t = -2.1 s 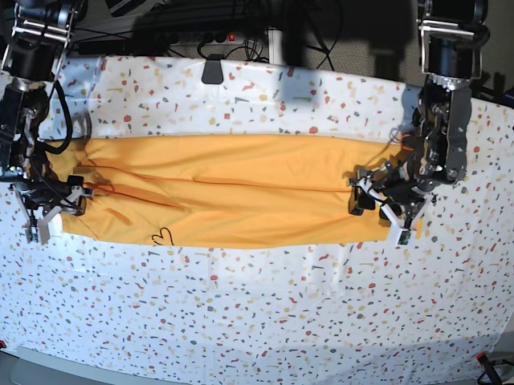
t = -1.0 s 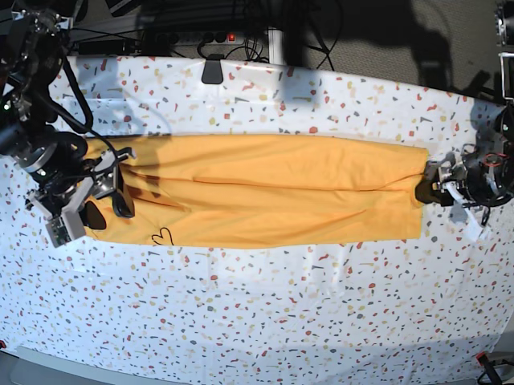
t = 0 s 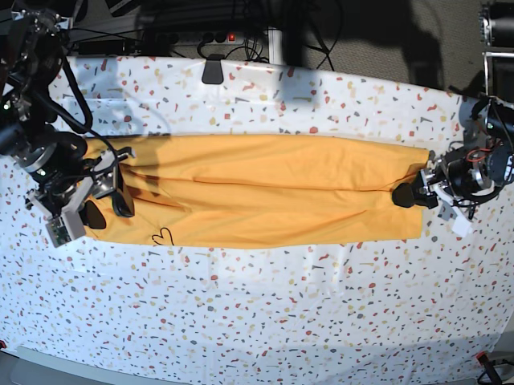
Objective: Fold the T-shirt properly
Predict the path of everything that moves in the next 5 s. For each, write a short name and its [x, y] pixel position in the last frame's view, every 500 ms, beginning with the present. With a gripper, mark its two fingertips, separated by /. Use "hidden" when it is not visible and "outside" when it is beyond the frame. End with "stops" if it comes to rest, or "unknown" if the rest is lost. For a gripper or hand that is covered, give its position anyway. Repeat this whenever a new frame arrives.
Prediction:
orange T-shirt with black lettering: [236, 191] [235, 191] [212, 191] [194, 191] stops
robot's left gripper: [410, 186]/[394, 189] [402, 193]/[400, 193] [339, 201]/[337, 201] [256, 209]/[254, 209] [263, 208]/[241, 200] [246, 233]/[224, 224] [267, 232]/[245, 222] [267, 228]/[244, 218] [270, 218]/[248, 209] [283, 215]/[261, 206] [287, 203]/[265, 194]
robot's right gripper: [139, 217]/[115, 232] [139, 217]/[115, 232] [133, 262]/[107, 279] [138, 272]/[111, 290] [138, 270]/[111, 287] [126, 271]/[99, 287] [28, 256]/outside [38, 225]/[11, 218] [51, 211]/[32, 200] [87, 215]/[66, 208] [104, 208]/[86, 199]

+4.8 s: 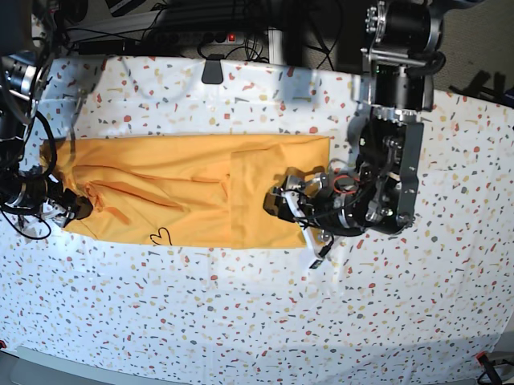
orange T-shirt with black lettering: [192, 191] [198, 192] [205, 193] [223, 195] [242, 197] [260, 198] [262, 198] [265, 198] [269, 198] stops
robot's left gripper: [290, 210]/[268, 201] [284, 174]/[263, 165] [283, 175]/[262, 166] [283, 176]/[262, 167] [283, 176]/[262, 167] [295, 201]/[273, 187] [366, 209]/[343, 196] [365, 210]/[341, 196] [429, 217]/[405, 206] [441, 221]/[416, 211] [440, 221]/[416, 211]
robot's right gripper: [101, 209]/[82, 201] [101, 198]/[98, 196] [112, 225]/[110, 225] [197, 254]/[194, 254] [273, 250]/[270, 251] [274, 251]/[271, 252] [293, 253]/[290, 253] [315, 240]/[305, 243] [348, 272]/[343, 275] [266, 284]/[253, 288] [265, 231]/[252, 235]

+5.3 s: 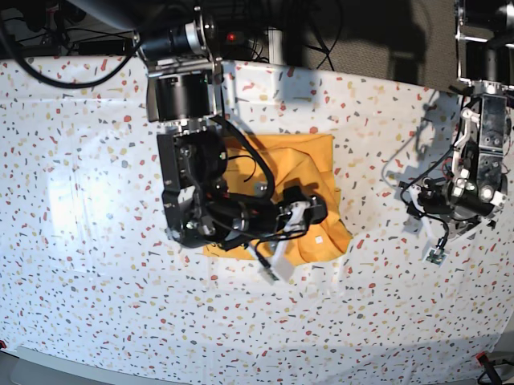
orange T-shirt with black lettering: [269, 198] [270, 198] [270, 199] [282, 194] [294, 186] [302, 181] [306, 179] stops
robot's left gripper: [442, 221]/[418, 211] [443, 222]/[419, 211] [443, 222]/[418, 211] [442, 223]/[418, 213] [442, 223]/[418, 212] [442, 223]/[418, 213] [442, 224]/[418, 214] [440, 239]/[415, 229] [395, 240]/[372, 228] [350, 209]/[330, 189] [335, 153]/[313, 136]
robot's right gripper: [334, 219]/[322, 226] [396, 209]/[387, 219] [304, 233]/[291, 241] [363, 166]/[352, 176] [380, 151]/[371, 164] [371, 201]/[361, 215] [386, 187]/[372, 207] [323, 270]/[302, 287] [320, 288]/[299, 305] [294, 272]/[275, 286] [280, 234]/[261, 246]

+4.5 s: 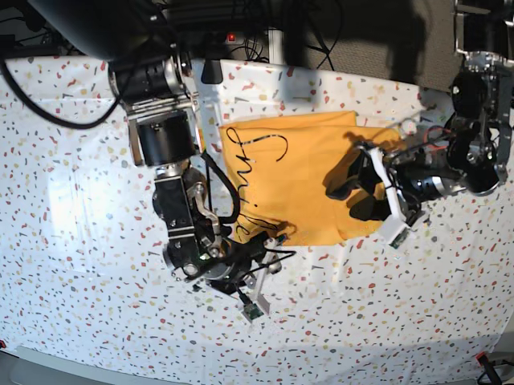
orange T-shirt with black lettering: [306, 179] [308, 179] [309, 179] [302, 181] [282, 184] [261, 182] [246, 176] [246, 176] [246, 176] [246, 176] [240, 188]
robot's left gripper: [350, 209]/[330, 189] [335, 153]/[313, 136] [360, 169]/[338, 154] [368, 197]/[347, 186] [309, 202]/[287, 188] [288, 220]/[268, 201] [298, 229]/[276, 212] [301, 227]/[279, 210] [346, 278]/[322, 264] [328, 261]/[305, 245] [379, 251]/[357, 236]
robot's right gripper: [294, 272]/[275, 286] [280, 234]/[261, 246] [269, 216]/[252, 228] [249, 202]/[233, 213] [247, 177]/[231, 191] [238, 144]/[222, 160] [192, 149]/[173, 162] [161, 129]/[143, 141] [137, 224]/[117, 230] [243, 193]/[225, 209] [252, 187]/[233, 197]

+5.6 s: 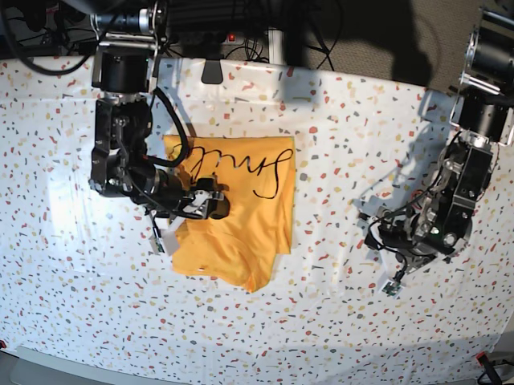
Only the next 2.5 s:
robot's left gripper: [395, 253]/[372, 241] [427, 274]/[402, 270] [473, 183]/[447, 180] [473, 70]/[447, 61] outside [424, 3]/[407, 7]
robot's right gripper: [231, 219]/[213, 224] [230, 243]/[209, 253] [173, 187]/[149, 198] [148, 52]/[124, 62] outside [192, 0]/[177, 2]

